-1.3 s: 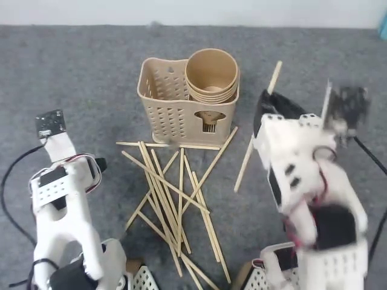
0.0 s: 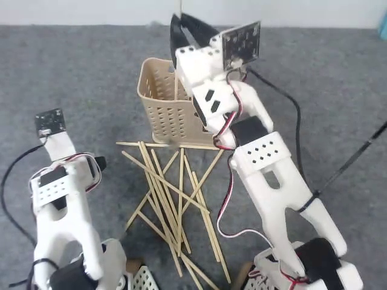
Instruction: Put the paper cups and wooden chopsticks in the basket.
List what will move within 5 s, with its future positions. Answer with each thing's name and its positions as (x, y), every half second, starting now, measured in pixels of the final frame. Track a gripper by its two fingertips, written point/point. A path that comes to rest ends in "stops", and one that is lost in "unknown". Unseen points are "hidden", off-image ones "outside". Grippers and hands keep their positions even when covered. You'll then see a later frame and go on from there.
wooden chopstick: (178, 53) (181, 65) (185, 76) (188, 85) stops
wooden chopstick: (168, 146) (168, 146) (168, 146) (168, 146) (168, 146) (168, 146) (169, 146) (170, 148) (170, 150) (170, 153) (169, 156)
left gripper: (82, 171)/(105, 160) (84, 169)/(108, 160) (86, 168)/(110, 159) (90, 165)/(114, 157) (99, 157)/(123, 146) (109, 150)/(131, 135) (114, 148)/(133, 134) (116, 150)/(130, 138) (119, 153)/(130, 143) (122, 158)/(134, 147) (125, 162)/(138, 151)
right gripper: (175, 15)/(183, 14) (213, 73)/(225, 73) (250, 132)/(268, 133) (279, 180)/(301, 182) (275, 188)/(296, 190) (271, 196)/(291, 198) (269, 200)/(289, 201) (269, 200)/(288, 202) (268, 201)/(287, 202) stops

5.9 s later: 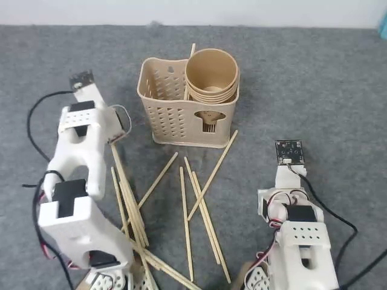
wooden chopstick: (123, 174) (117, 155) (92, 107) (105, 61) (135, 49) (143, 59) (152, 71) (167, 83) stops
wooden chopstick: (127, 192) (122, 181) stops
wooden chopstick: (131, 196) (127, 184) stops
left gripper: (106, 144)/(111, 141) (99, 123)/(104, 120) (70, 68)/(76, 65) (77, 18)/(84, 17) (111, 1)/(117, 0) (121, 11)/(127, 10) (116, 26)/(137, 25) (108, 73)/(148, 71) (106, 146)/(139, 145) (130, 178)/(155, 180) (147, 176)/(165, 180)

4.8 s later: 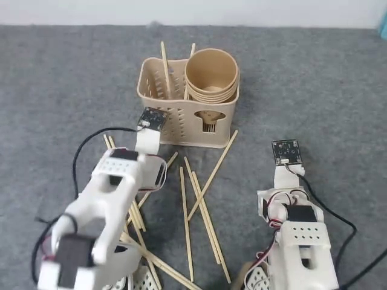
wooden chopstick: (167, 84) (167, 82) (167, 82) (167, 82) (167, 82) (167, 82) (164, 82) (161, 83) stops
wooden chopstick: (149, 192) (151, 193) (151, 198) hidden (64, 97) (97, 32) (123, 60) (149, 88) (160, 100) stops
wooden chopstick: (122, 181) (122, 181) (122, 181) (99, 183) stops
wooden chopstick: (127, 184) (127, 184) (127, 183) (105, 186) stops
left gripper: (142, 176)/(163, 179) (155, 176)/(167, 181) (157, 180)/(161, 182) (104, 181)/(109, 182) (52, 91)/(58, 88) (92, 31)/(99, 30) (82, 57)/(101, 49) (72, 83)/(104, 68) (70, 123)/(102, 108) (76, 162)/(100, 151) (87, 162)/(106, 155)

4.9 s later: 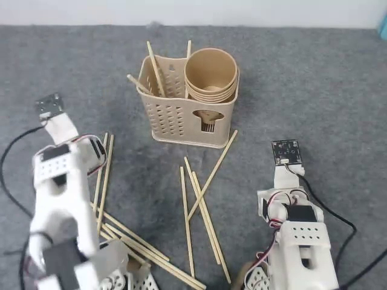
wooden chopstick: (99, 183) (99, 182) (85, 166) (65, 116) (83, 83) (109, 88) (135, 93) (156, 97) (158, 99) stops
wooden chopstick: (105, 186) (116, 187) stops
left gripper: (85, 161)/(105, 153) (96, 164)/(111, 163) (80, 142)/(86, 141) (53, 90)/(59, 88) (58, 35)/(67, 33) (82, 38)/(105, 36) (105, 41)/(142, 40) (121, 53)/(167, 51) (107, 102)/(142, 97) (93, 151)/(118, 142) (85, 180)/(103, 169)
right gripper: (265, 201)/(284, 202) (265, 201)/(284, 202) (265, 201)/(284, 202) (265, 201)/(284, 202) (265, 201)/(284, 202) (265, 201)/(284, 202) (265, 201)/(284, 202) (265, 200)/(284, 201) (261, 197)/(280, 198) (257, 193)/(277, 195) (236, 184)/(256, 186)

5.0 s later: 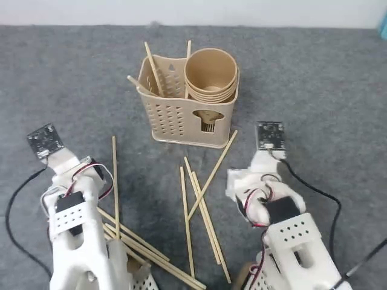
wooden chopstick: (187, 83) (187, 83) (180, 76) stops
wooden chopstick: (158, 83) (158, 83) (151, 79) stops
wooden chopstick: (212, 175) (212, 175) (212, 175) (213, 175) (213, 175) (216, 174) (231, 169) (246, 124) (244, 75) (195, 32) (155, 55)
beige plastic basket: (187, 101) (187, 101) (181, 95) stops
stack of brown paper cups: (211, 76) (211, 76) (204, 65) (204, 68) stops
right gripper: (236, 184)/(256, 186) (215, 166)/(235, 169) (207, 153)/(227, 157) (214, 155)/(230, 161) (218, 156)/(229, 162) (224, 154)/(229, 157) (240, 148)/(245, 151) (249, 104)/(257, 105) (242, 63)/(256, 63) (191, 8)/(202, 6) (144, 8)/(155, 5)

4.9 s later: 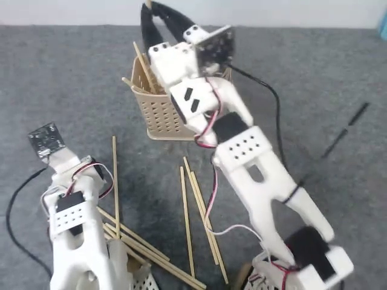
wooden chopstick: (154, 50) (159, 76) (163, 79) stops
wooden chopstick: (116, 187) (116, 187) (116, 187) (116, 187) (116, 187) (116, 187) (116, 187) (116, 187) (116, 187) (124, 184) (119, 173)
left gripper: (85, 180)/(103, 169) (85, 180)/(103, 169) (85, 180)/(103, 169) (85, 180)/(103, 169) (91, 179)/(110, 169) (104, 179)/(124, 169) (106, 175)/(126, 165) (106, 170)/(125, 161) (111, 170)/(127, 161) (114, 168)/(119, 165) (111, 159)/(116, 156)
right gripper: (145, 4)/(152, 2) (144, 27)/(168, 16) (166, 52)/(196, 48) (204, 129)/(232, 123) (229, 192)/(254, 184) (239, 196)/(262, 189) (245, 198)/(265, 193) (249, 199)/(268, 196) stops

